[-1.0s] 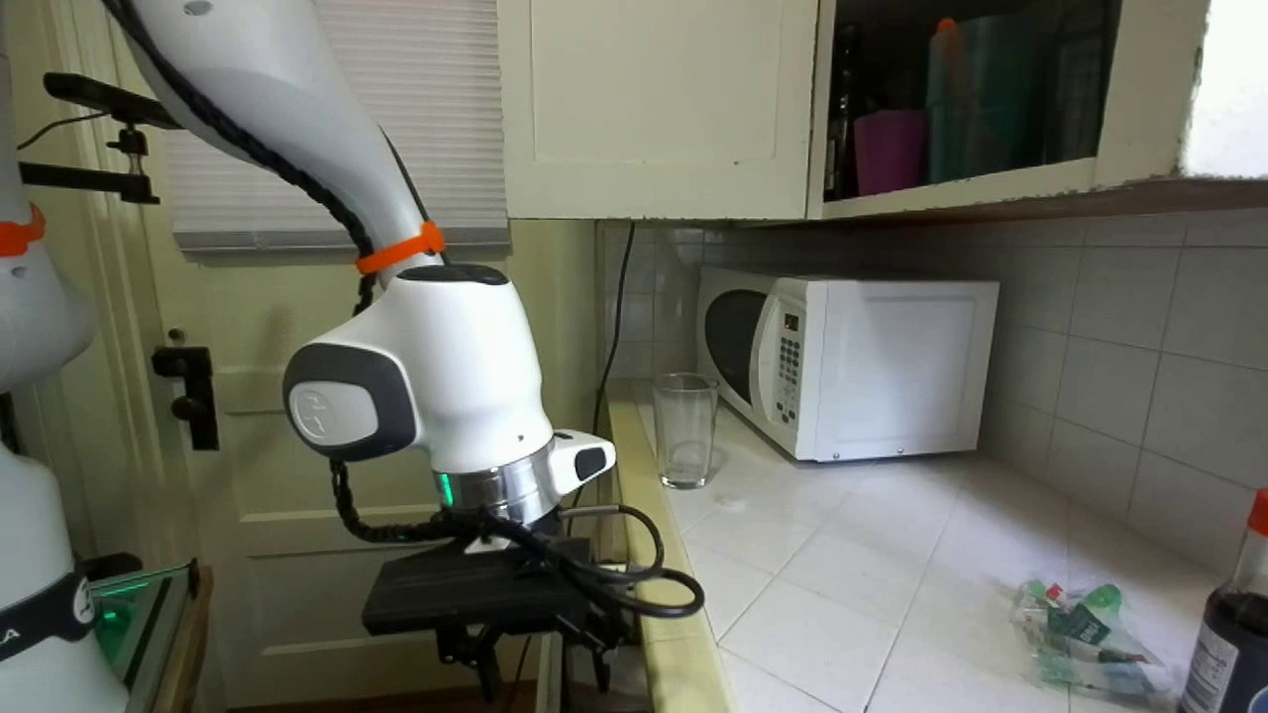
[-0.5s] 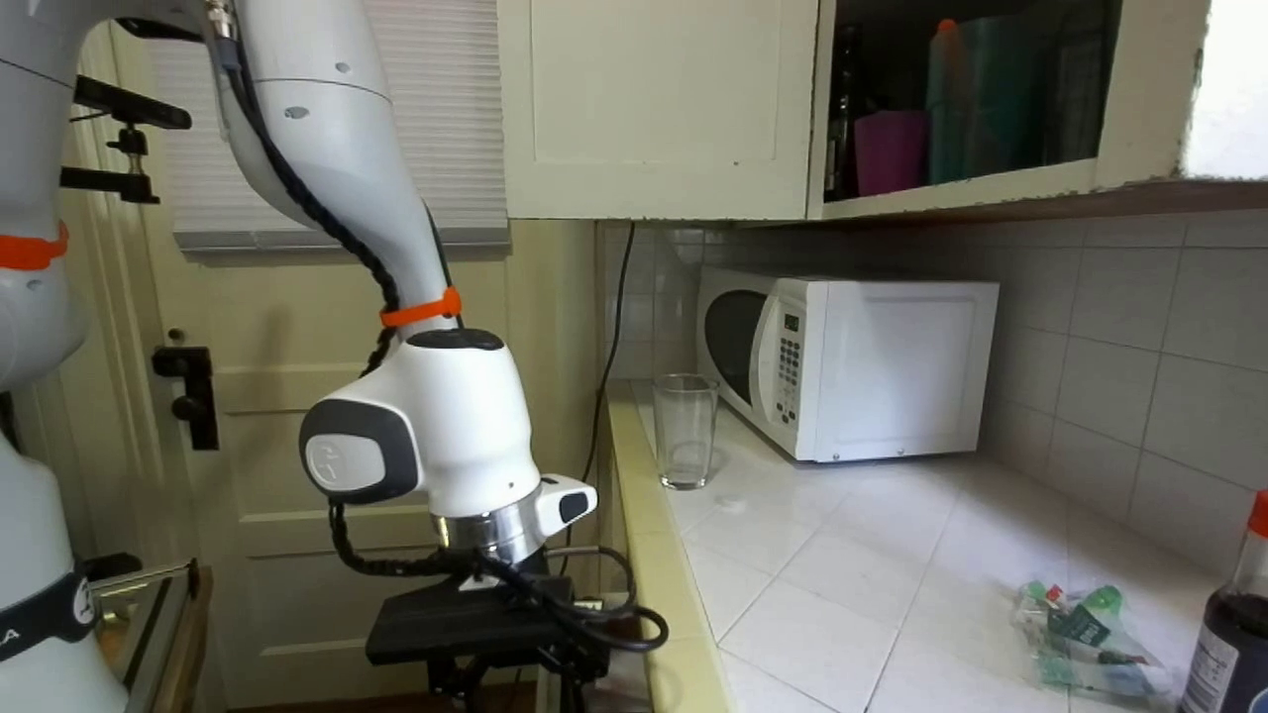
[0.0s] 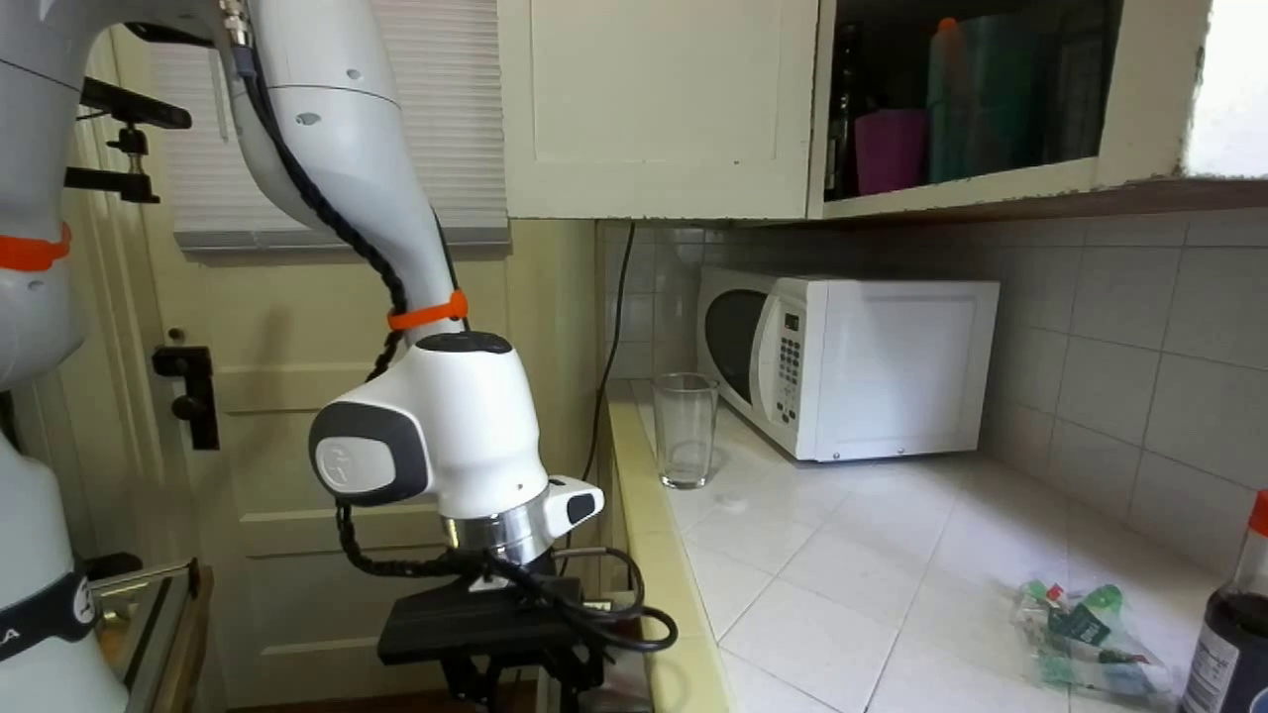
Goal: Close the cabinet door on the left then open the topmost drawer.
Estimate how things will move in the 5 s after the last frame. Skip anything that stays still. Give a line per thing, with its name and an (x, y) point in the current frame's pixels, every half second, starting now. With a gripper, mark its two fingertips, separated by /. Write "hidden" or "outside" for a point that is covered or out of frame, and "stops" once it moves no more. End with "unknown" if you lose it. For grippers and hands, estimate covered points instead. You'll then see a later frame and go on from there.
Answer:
cream wooden drawer: (598, 656) (595, 657) (591, 658) (588, 658) (584, 658) (584, 658) (582, 659) (581, 659) (570, 660) stops
gripper: outside outside outside outside outside (546, 688)/(490, 707) (563, 683)/(472, 709) outside outside stops

